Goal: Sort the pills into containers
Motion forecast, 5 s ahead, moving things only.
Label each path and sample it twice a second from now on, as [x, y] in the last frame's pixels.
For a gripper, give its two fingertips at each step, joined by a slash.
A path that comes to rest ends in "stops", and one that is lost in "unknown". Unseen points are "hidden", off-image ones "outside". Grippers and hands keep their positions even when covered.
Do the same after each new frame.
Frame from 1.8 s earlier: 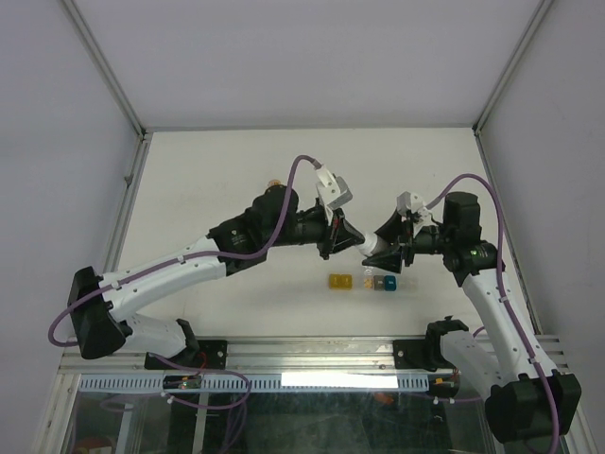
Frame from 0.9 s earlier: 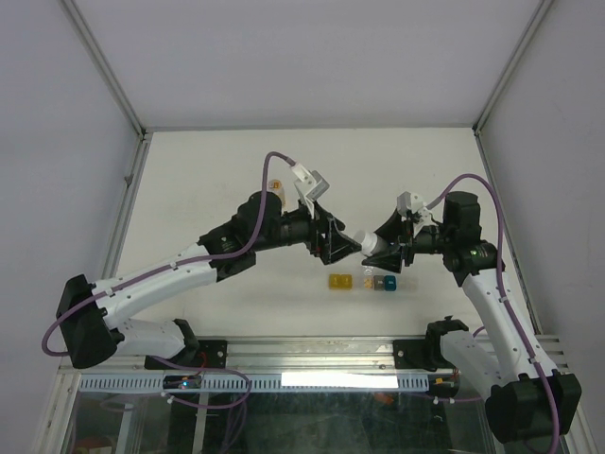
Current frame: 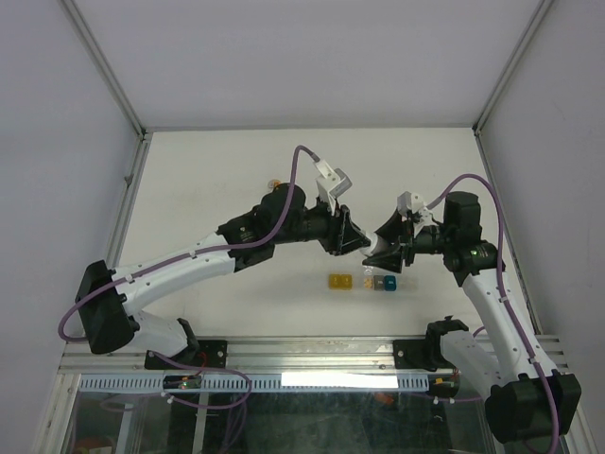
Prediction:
white pill bottle with blue label: [376, 248] [372, 247] [372, 247] [375, 248] [376, 248] [376, 248] [373, 247] [374, 248] [375, 248] [376, 249] [356, 247]
robot's left gripper: [364, 235]/[370, 243] [362, 227]/[364, 260] [342, 225]/[353, 250] [353, 225]/[372, 243] [360, 234]/[372, 244] [363, 237]/[370, 246] [361, 224]/[364, 259] [351, 222]/[365, 244] [361, 233]/[374, 247] [364, 237]/[372, 246] [360, 239]/[368, 247]

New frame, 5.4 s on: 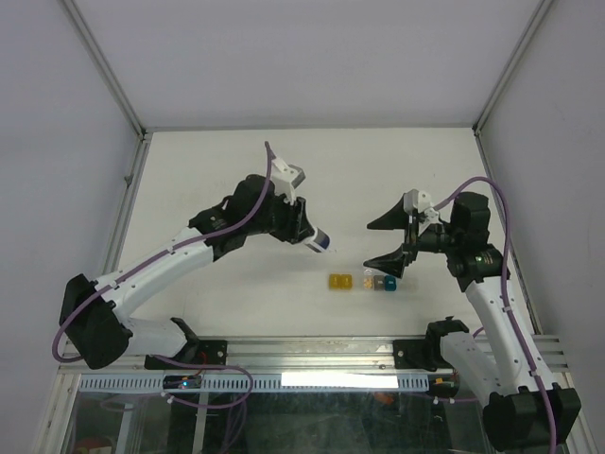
white pill bottle with blue label: [315, 238] [226, 178] [241, 147] [245, 151] stops
robot's left gripper: [303, 226]/[313, 231] [219, 171]/[232, 171] [235, 138]/[246, 138] [231, 138]/[257, 138] [286, 161]/[308, 182] [327, 260]/[329, 293] [338, 262]/[340, 293] [339, 264]/[342, 291] [344, 271]/[345, 290] stops
robot's right gripper: [364, 261]/[367, 226] [363, 257]/[368, 223] [363, 253]/[369, 222] [366, 250]/[373, 221] [371, 243]/[380, 219] [376, 246]/[386, 228] [380, 247]/[385, 239] [373, 254]/[376, 252] [373, 256]/[374, 256] [371, 264]/[371, 264] [367, 279]/[367, 279]

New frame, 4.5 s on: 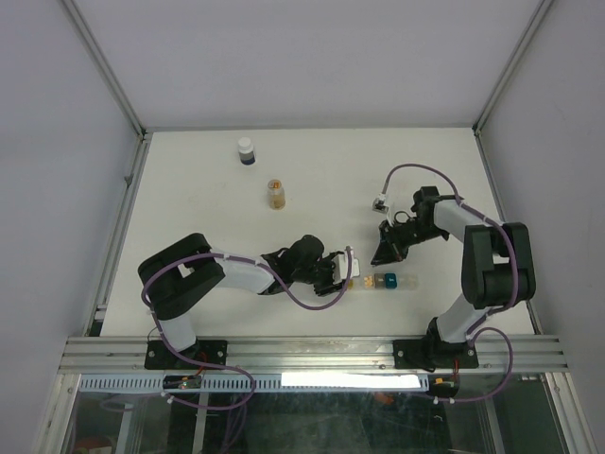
multicoloured pill organizer strip: [373, 281] [373, 281] [373, 281] [373, 281] [373, 281] [373, 280] [372, 279] [372, 279] [372, 279] [397, 247] [424, 211]
robot's left gripper: [345, 275]/[346, 289] [344, 275]/[346, 288] [344, 274]/[346, 288] [345, 275]/[346, 288] [345, 275]/[346, 288] [344, 274]/[345, 287] [346, 260]/[350, 293] [337, 252]/[347, 285] [313, 243]/[328, 273] [305, 242]/[324, 271] [271, 216]/[298, 230]
robot's right gripper: [371, 264]/[371, 263] [367, 279]/[367, 279] [367, 280]/[367, 280] [366, 269]/[366, 269] [367, 279]/[367, 279] [368, 277]/[368, 277] [375, 266]/[381, 243] [377, 289]/[379, 255] [377, 292]/[375, 262] [380, 282]/[381, 269] [417, 221]/[426, 214]

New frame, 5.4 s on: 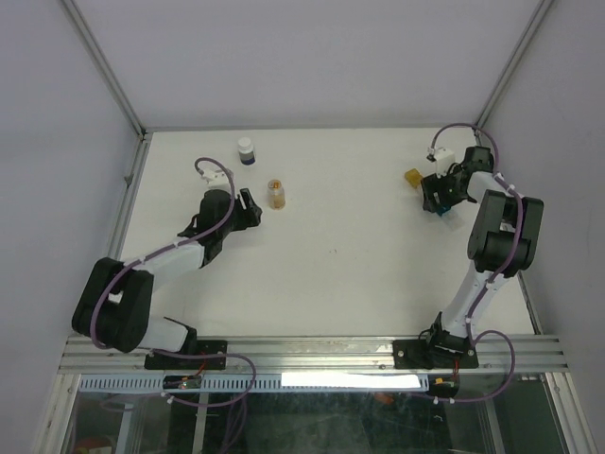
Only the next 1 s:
robot's left gripper: [242, 213]/[260, 210] [249, 210]/[269, 208] [243, 167]/[269, 175]
robot's right gripper: [425, 207]/[443, 199] [432, 180]/[461, 166] [448, 150]/[487, 146]

